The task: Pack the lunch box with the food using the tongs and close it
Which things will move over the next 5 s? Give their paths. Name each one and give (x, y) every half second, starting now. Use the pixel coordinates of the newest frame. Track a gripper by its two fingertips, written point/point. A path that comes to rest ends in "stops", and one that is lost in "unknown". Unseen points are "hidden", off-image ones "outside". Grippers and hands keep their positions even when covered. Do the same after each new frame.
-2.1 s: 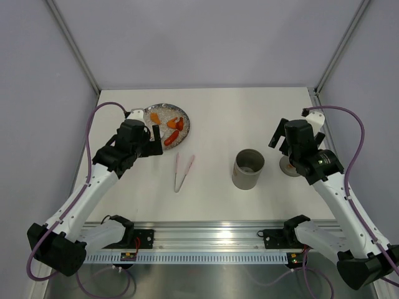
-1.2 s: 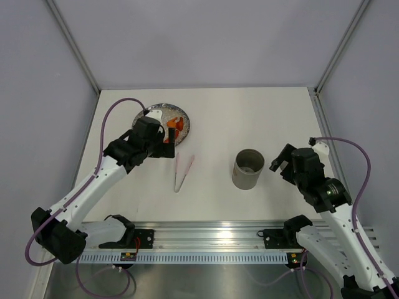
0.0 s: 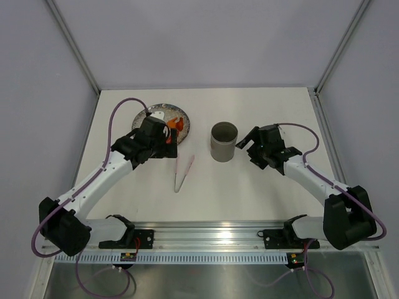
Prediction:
pink-tipped metal tongs: (181, 172) (181, 172) (181, 172) (181, 172) (183, 172) (182, 171) (176, 166) (159, 152) (150, 144) (152, 144) (155, 142)
left gripper: (140, 130)/(175, 130) (156, 146)/(186, 147) (167, 154)/(193, 156) (173, 157)/(193, 158) (176, 159)/(192, 160) (176, 158)/(191, 159) (173, 155)/(183, 156) (156, 141)/(165, 142) (146, 134)/(156, 134) (146, 134)/(160, 135) (149, 133)/(163, 134)
right gripper: (238, 146)/(254, 163) (253, 148)/(274, 161) (258, 149)/(280, 162) (259, 151)/(281, 164) (259, 151)/(281, 164) (259, 151)/(281, 164) (259, 151)/(281, 164) (258, 150)/(280, 163) (256, 148)/(278, 161) stops

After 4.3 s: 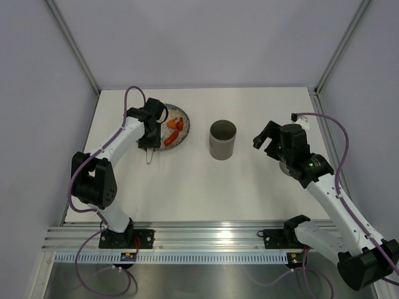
pink-tipped metal tongs: (151, 145) (154, 142) (157, 141) (157, 141) (156, 141) (157, 141) (157, 140) (159, 136) (184, 132) (206, 136) (214, 141)
white round food piece: (159, 134) hidden hidden hidden hidden hidden hidden hidden (193, 117) (216, 122) (224, 129)
left gripper: (145, 134)/(159, 135) (148, 133)/(162, 134) (150, 132)/(165, 133) (151, 132)/(165, 133) (150, 133)/(164, 134) (151, 133)/(163, 134) (152, 132)/(162, 132) (154, 126)/(165, 127) (181, 122)/(191, 126) (203, 126)/(212, 131) (212, 131)/(220, 137)

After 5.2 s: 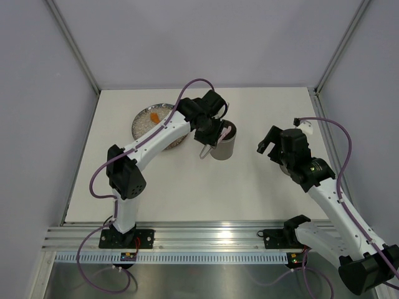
pink-tipped metal tongs: (214, 141) (214, 141) (201, 131) (155, 138) (150, 141) (150, 144) (150, 147) (149, 148) (149, 145) (155, 142) (178, 137)
left gripper: (211, 131)/(221, 138) (213, 132)/(219, 136) (197, 122)/(205, 125) (149, 129)/(158, 129) (143, 132)/(156, 130) (142, 135)/(156, 134) (143, 138)/(157, 137) (143, 138)/(156, 138) (143, 136)/(154, 136) (149, 133)/(159, 133) (173, 128)/(182, 130)

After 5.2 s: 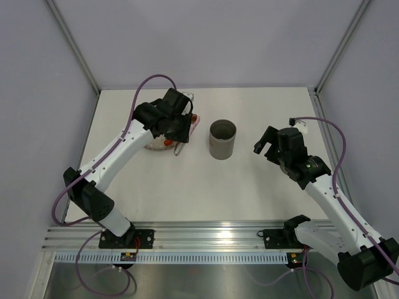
grey cylindrical lunch box: (223, 140) (223, 140) (223, 140) (223, 140) (223, 140) (218, 138) (208, 136) (204, 135) stops
pink-tipped metal tongs: (186, 135) (205, 137) (211, 139) (211, 140) (211, 141) (204, 136) (180, 126) (161, 132) (162, 140) (166, 143) (168, 146)
sushi roll piece: (194, 118) (215, 122) (220, 126) (221, 128) (221, 130) hidden hidden hidden hidden hidden hidden
left gripper: (181, 126)/(190, 130) (201, 128)/(209, 133) (208, 131)/(216, 136) (207, 131)/(216, 137) (208, 132)/(216, 137) (201, 127)/(207, 131) (175, 117)/(182, 119) (158, 122)/(166, 124) (159, 130)/(170, 132) (162, 132)/(173, 136) (163, 135)/(175, 138)
right gripper: (256, 152)/(277, 164) (251, 149)/(268, 159) (246, 145)/(257, 152) (245, 143)/(252, 150) (241, 143)/(247, 150) (233, 140)/(239, 147) (221, 137)/(228, 143) (230, 132)/(237, 140) (243, 131)/(251, 140) (243, 136)/(252, 145) (242, 138)/(251, 148)

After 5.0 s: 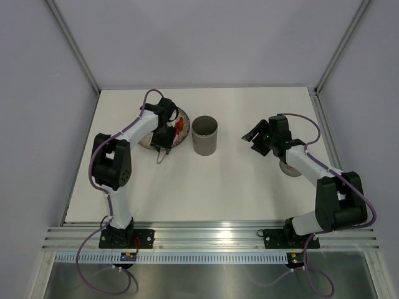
pink-tipped metal tongs: (168, 146) (168, 146) (168, 144) (165, 139) (167, 127) (185, 127) (196, 130) (196, 134) (195, 137) (190, 136) (176, 131)
red sausage: (171, 138) hidden hidden hidden (173, 115) (193, 116) (204, 118) (203, 123) (201, 129) stops
left gripper: (163, 135)/(175, 138) (166, 136)/(175, 139) (166, 133)/(175, 136) (163, 128)/(172, 130) (162, 117)/(171, 120) (180, 119)/(188, 123) (190, 121)/(198, 127) (191, 125)/(198, 131) (191, 128)/(199, 135) (185, 126)/(193, 132) (171, 122)/(179, 125)

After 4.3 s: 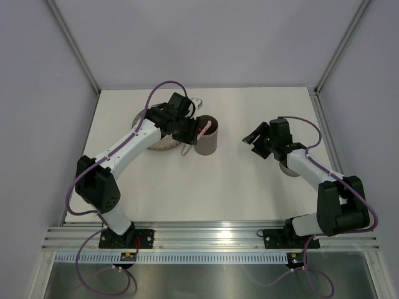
pink-tipped metal tongs: (195, 138) (182, 133) (168, 129) (164, 136) (168, 154) (172, 171) (173, 172) (174, 173) (175, 173) (171, 172) (159, 152)
left gripper: (190, 128)/(199, 135) (176, 124)/(185, 128) (163, 119)/(170, 121) (158, 126)/(166, 127) (163, 144)/(171, 144) (168, 161)/(177, 161) (167, 163)/(179, 162) (167, 163)/(181, 163) (169, 164)/(180, 163) (167, 162)/(176, 162) (155, 142)/(164, 142)

